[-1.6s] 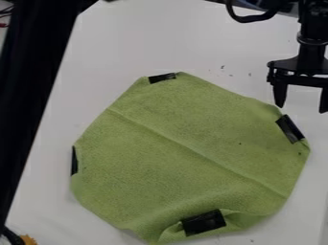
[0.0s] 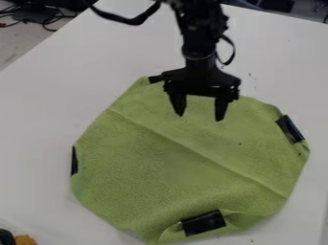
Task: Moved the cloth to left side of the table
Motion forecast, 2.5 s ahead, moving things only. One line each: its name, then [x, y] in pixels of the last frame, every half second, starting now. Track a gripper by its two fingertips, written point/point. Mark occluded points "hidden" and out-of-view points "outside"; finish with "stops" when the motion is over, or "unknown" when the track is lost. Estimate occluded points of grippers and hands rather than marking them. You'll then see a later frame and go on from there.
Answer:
green cloth: [186, 158] [186, 158] [186, 158] [177, 156] [139, 148] [122, 139]
black robot gripper: [180, 116]/[219, 121] [161, 122]/[197, 128] [142, 129]/[176, 134] [126, 130]/[159, 135] [88, 125]/[122, 127] [75, 114]/[107, 119]

